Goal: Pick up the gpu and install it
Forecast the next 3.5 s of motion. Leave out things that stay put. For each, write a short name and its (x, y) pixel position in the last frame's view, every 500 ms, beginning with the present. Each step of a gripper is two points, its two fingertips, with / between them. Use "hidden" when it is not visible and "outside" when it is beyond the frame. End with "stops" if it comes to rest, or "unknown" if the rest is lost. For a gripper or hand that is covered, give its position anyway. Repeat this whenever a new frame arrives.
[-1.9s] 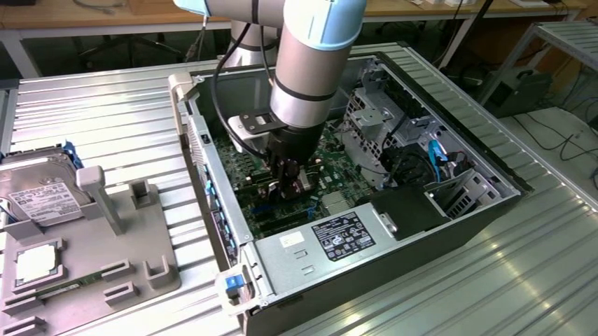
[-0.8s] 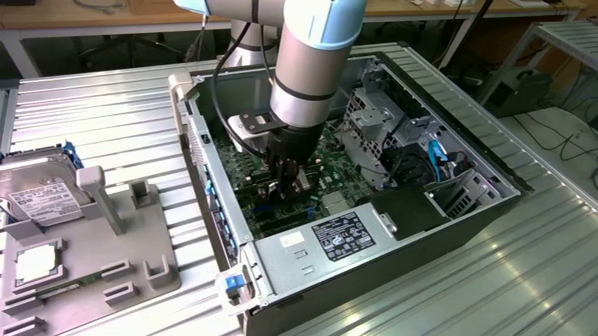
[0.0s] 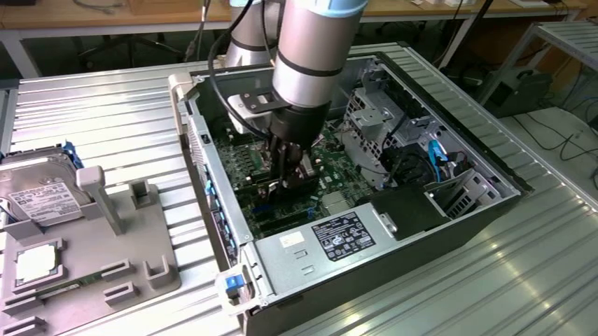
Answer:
gripper: (277, 176)/(284, 189) (278, 170)/(285, 183) (279, 171)/(284, 179) (281, 175)/(281, 175) (288, 173)/(288, 173) stops

